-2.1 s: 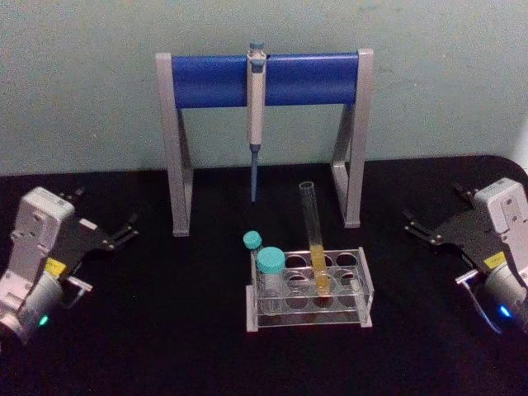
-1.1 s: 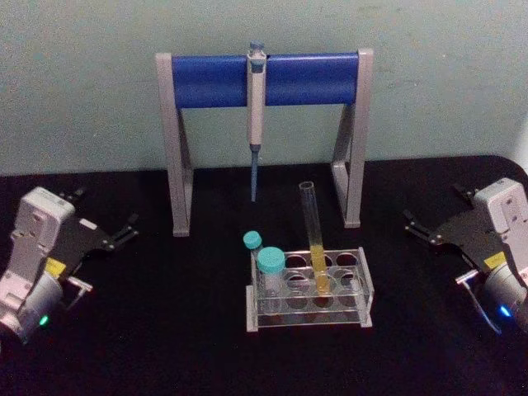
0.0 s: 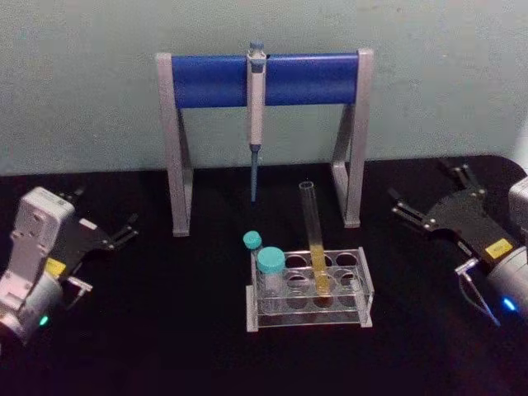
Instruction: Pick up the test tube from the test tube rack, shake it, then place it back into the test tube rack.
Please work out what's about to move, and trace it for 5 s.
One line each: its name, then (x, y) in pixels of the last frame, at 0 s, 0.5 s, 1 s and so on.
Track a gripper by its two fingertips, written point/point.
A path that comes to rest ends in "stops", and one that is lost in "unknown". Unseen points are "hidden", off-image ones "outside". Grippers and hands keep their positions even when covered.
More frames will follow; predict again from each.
glass test tube with yellow liquid: (315, 244) (315, 244) (315, 244) (315, 244) (315, 244) (315, 244) (316, 243) (317, 242) (322, 229) (334, 200) (345, 172)
robot's right gripper: (396, 190)/(444, 160) (332, 197)/(374, 161) (297, 210)/(334, 175) (290, 218)/(325, 186) (291, 218)/(326, 188) (291, 217)/(325, 188) (299, 209)/(316, 195) (305, 206)/(313, 199) (306, 205)/(315, 198) (314, 184)/(323, 177) (338, 143)/(348, 136)

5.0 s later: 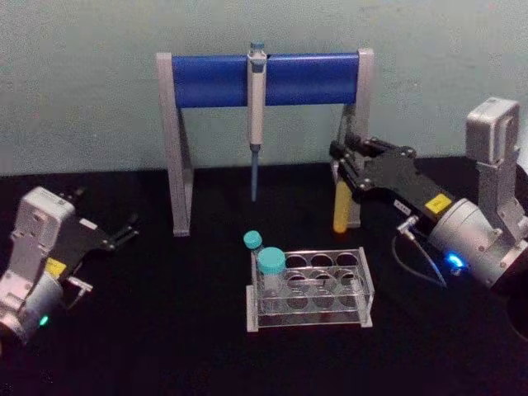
glass test tube with yellow liquid: (345, 172) (353, 158) (318, 172) (355, 212) (370, 171) (342, 170) (342, 185) (375, 188) (342, 163) (316, 196) (368, 211)
robot's right gripper: (338, 143)/(348, 136) (348, 125)/(359, 119) (314, 138)/(323, 130) (345, 176)/(353, 167) (369, 143)/(380, 134) (336, 131)/(346, 123) (336, 162)/(343, 155) (365, 157)/(374, 149) (336, 135)/(346, 126) (311, 163)/(318, 153) (359, 181)/(366, 171)

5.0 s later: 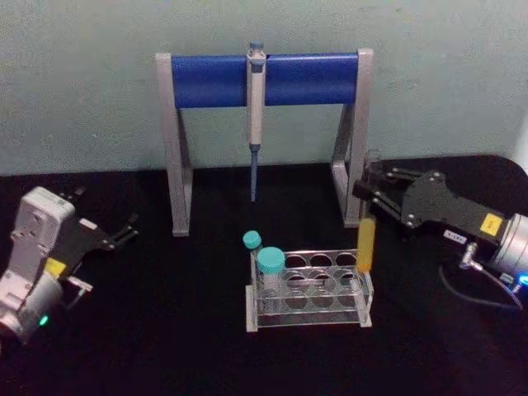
glass test tube with yellow liquid: (368, 211) (358, 180) (328, 185) (329, 198) (329, 201) (327, 206) (324, 214) (322, 222) (319, 229) (318, 235) (317, 240)
robot's right gripper: (359, 181)/(366, 171) (354, 152)/(364, 142) (318, 152)/(326, 142) (330, 167)/(338, 157) (322, 172)/(330, 163) (319, 177)/(328, 167) (318, 185)/(326, 176) (316, 192)/(323, 183) (311, 198)/(319, 190) (308, 205)/(315, 196) (306, 211)/(314, 202)

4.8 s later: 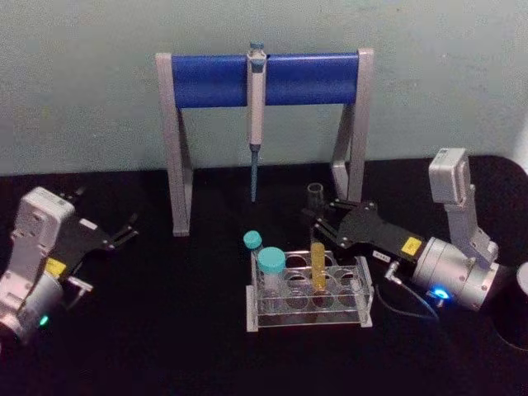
robot's right gripper: (307, 209)/(314, 201) (306, 213)/(313, 205) (305, 215)/(313, 206) (305, 215)/(313, 206) (299, 219)/(316, 200) (294, 228)/(323, 193) (294, 218)/(325, 182) (355, 151)/(404, 129) (370, 196)/(418, 179) (369, 204)/(417, 188) (369, 204)/(416, 187)

